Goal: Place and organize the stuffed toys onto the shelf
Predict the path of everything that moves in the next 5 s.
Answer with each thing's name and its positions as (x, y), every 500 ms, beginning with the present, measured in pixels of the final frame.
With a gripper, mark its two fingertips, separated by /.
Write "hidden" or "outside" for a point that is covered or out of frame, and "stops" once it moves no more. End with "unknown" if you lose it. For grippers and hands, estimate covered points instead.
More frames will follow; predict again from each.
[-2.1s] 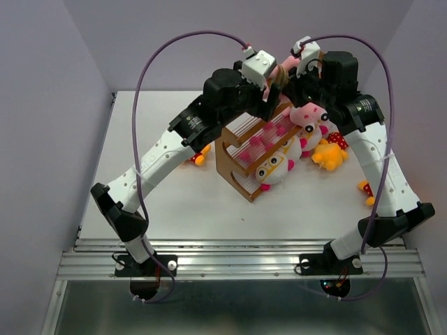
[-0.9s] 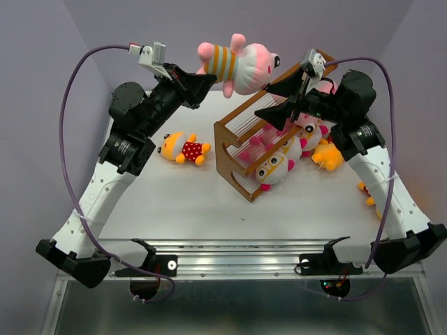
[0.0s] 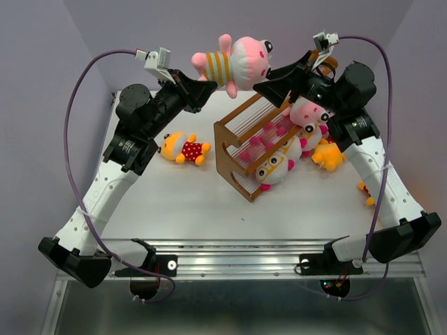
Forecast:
pink plush toy with orange-striped shirt: (235, 65) (232, 68) (229, 70) (225, 72) (229, 73) (252, 76) (310, 94) (307, 120) (292, 139) (279, 129) (271, 123)
robot's left gripper: (215, 83)/(215, 83) (212, 84)/(212, 84) (205, 85)/(205, 85) (207, 88)/(207, 88) (210, 87)/(210, 87) (201, 85)/(217, 85) (162, 83)/(184, 85) (165, 99)/(186, 100) (165, 103)/(186, 102) (161, 104)/(182, 102) (159, 108)/(180, 105)
robot's right gripper: (253, 85)/(263, 74) (255, 83)/(269, 72) (252, 97)/(264, 85) (244, 89)/(253, 83) (245, 78)/(245, 77) (271, 82)/(271, 82) (329, 108)/(329, 108) (331, 147)/(331, 147) (307, 147)/(307, 147) (285, 139)/(285, 139) (286, 128)/(287, 129)

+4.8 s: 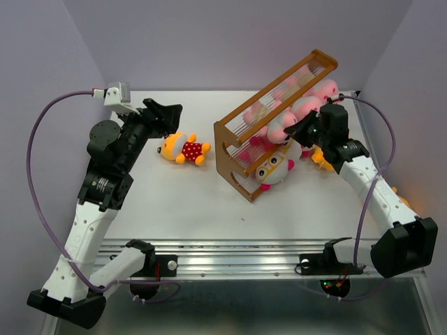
robot's left gripper: (160, 107)/(180, 105) (159, 108)/(180, 106) (159, 108)/(179, 106) (157, 109)/(178, 106) (157, 118)/(177, 115) (156, 119)/(175, 116) (158, 120)/(177, 117) (162, 119)/(181, 116) (163, 118)/(181, 115) (167, 122)/(185, 118) (171, 143)/(187, 134)
robot's right gripper: (285, 130)/(285, 130) (284, 125)/(291, 132) (281, 125)/(299, 131) (274, 140)/(290, 124) (273, 135)/(288, 121) (278, 129)/(279, 128) (288, 125)/(289, 125) (290, 129)/(291, 129) (285, 125)/(286, 125) (279, 128)/(294, 122) (286, 129)/(306, 116)

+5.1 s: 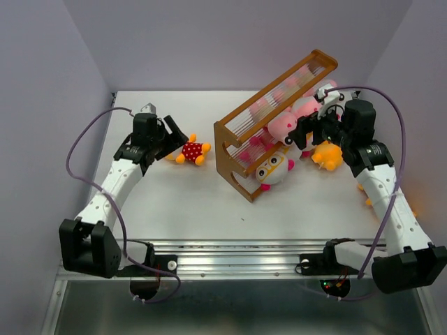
orange plush toy in red polka-dot shirt: (184, 148) (184, 148) (187, 133) (192, 108) (204, 89) (216, 82) (217, 79) (222, 88) (222, 102) (222, 117) (203, 98)
robot's left gripper: (171, 148)/(187, 139) (165, 135)/(183, 134) (175, 144)/(175, 144) (166, 119)/(166, 119) (192, 91)/(192, 91) (204, 91)/(204, 91) (202, 102)/(204, 96) (177, 97)/(196, 100) (208, 106)/(224, 123) (222, 118)/(222, 118) (196, 94)/(196, 94)
robot's right gripper: (287, 133)/(307, 121) (285, 142)/(303, 131) (287, 133)/(303, 120) (287, 115)/(301, 96) (230, 133)/(233, 111) (215, 98)/(226, 81) (216, 82)/(216, 82) (228, 95)/(228, 95) (230, 117)/(230, 117) (229, 120)/(229, 118) (236, 115)/(242, 83)

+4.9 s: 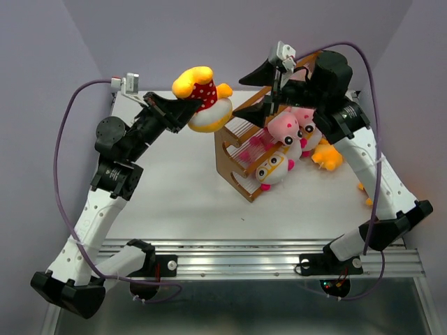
orange plush toy in red polka-dot shirt: (204, 100) (198, 89) (205, 87) (249, 60) (298, 40) (313, 57) (309, 62) (314, 61) (319, 59) (322, 57) (324, 57)
robot's left gripper: (200, 99)/(200, 99) (191, 87)/(191, 87) (198, 86)/(198, 86) (191, 89)/(191, 80) (160, 101)/(170, 93) (155, 116)/(169, 109) (154, 119)/(169, 112) (156, 122)/(170, 115) stops
robot's right gripper: (232, 113)/(237, 84) (236, 117)/(242, 83) (225, 106)/(230, 87) (238, 86)/(238, 86) (312, 57)/(313, 56) (327, 74)/(328, 74) (321, 74)/(324, 71) (327, 74)/(334, 68) (328, 74)/(340, 65) (334, 74)/(347, 65) (343, 69)/(349, 65)

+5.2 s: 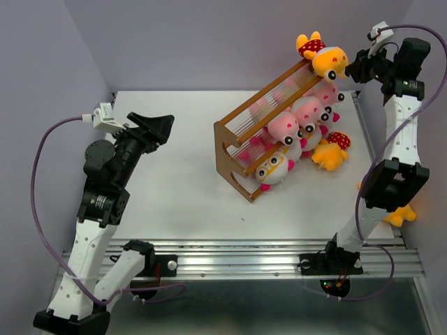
orange plush toy in red polka-dot shirt: (331, 151) (331, 151) (331, 151) (331, 151) (331, 151) (335, 151) (360, 126) (360, 96) (309, 86) (281, 101) (268, 107)
robot's left gripper: (157, 123)/(172, 115) (158, 124)/(172, 116) (154, 124)/(171, 118) (149, 126)/(169, 121) (156, 135)/(175, 129) (155, 137)/(173, 130) (162, 134)/(179, 131) (178, 121)/(193, 123) (223, 105)/(236, 110) (263, 95)/(277, 100) (271, 96)/(271, 96)
robot's right gripper: (345, 67)/(350, 64) (348, 66)/(354, 63) (356, 66)/(367, 61) (337, 130)/(350, 130) (331, 144)/(345, 155) (337, 154)/(341, 158) (361, 137)/(361, 137) (382, 92)/(382, 92) (330, 97)/(330, 97) (293, 114)/(293, 114) (285, 118)/(285, 118)

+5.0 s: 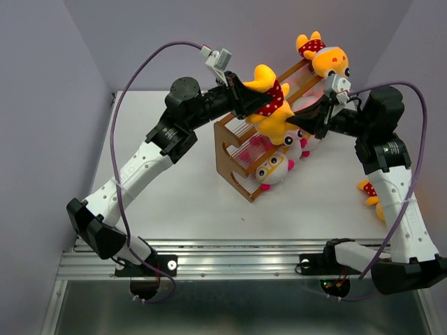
orange plush toy in red polka-dot shirt: (270, 106) (242, 112) (246, 122) (252, 124) (254, 113) (256, 103) (264, 91) (275, 77) (270, 84) (241, 90) (220, 93)
robot's left gripper: (271, 96)/(271, 96) (238, 111)/(240, 114) (257, 125)/(258, 130) (252, 121)/(254, 127) (212, 82)/(231, 95) (237, 89)/(250, 84) (245, 92)/(258, 86) (242, 92)/(254, 87) (246, 88)/(246, 88) (211, 89)/(211, 89) (204, 109)/(204, 109)
robot's right gripper: (285, 118)/(285, 118) (277, 135)/(280, 108) (265, 145)/(261, 114) (255, 129)/(255, 129) (277, 90)/(277, 90) (274, 93)/(275, 92) (278, 82)/(279, 80) (283, 75)/(285, 74) (278, 83)/(280, 81) (259, 110)/(279, 80) (243, 131)/(249, 97)

